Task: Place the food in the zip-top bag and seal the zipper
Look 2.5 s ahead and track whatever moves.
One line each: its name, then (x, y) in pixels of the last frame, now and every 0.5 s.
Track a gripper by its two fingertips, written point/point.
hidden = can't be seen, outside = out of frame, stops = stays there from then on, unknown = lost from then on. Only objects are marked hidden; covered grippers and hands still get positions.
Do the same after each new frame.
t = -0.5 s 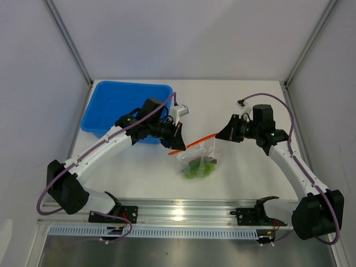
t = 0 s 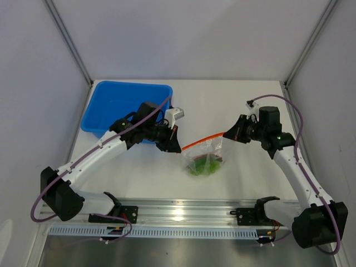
clear zip-top bag with orange zipper: (204, 156) (206, 156) (213, 153) (215, 145) (222, 137) (224, 137)
bunch of green grapes: (205, 169) (206, 169) (209, 169) (208, 163) (212, 153) (212, 152)
dark green cucumber: (207, 160) (209, 160) (212, 163) (213, 156) (219, 145) (220, 144)
red chili pepper: (209, 157) (210, 157) (219, 166) (218, 160) (218, 149) (218, 149)
robot's left gripper: (180, 151)/(180, 151) (179, 152)/(179, 152) (178, 131)/(191, 140) (172, 127)/(185, 137) (171, 134)/(184, 143) (167, 134)/(182, 139)
robot's right gripper: (224, 135)/(224, 135) (226, 138)/(226, 138) (225, 132)/(225, 132) (237, 123)/(237, 123) (245, 114)/(252, 121) (236, 110)/(253, 118)

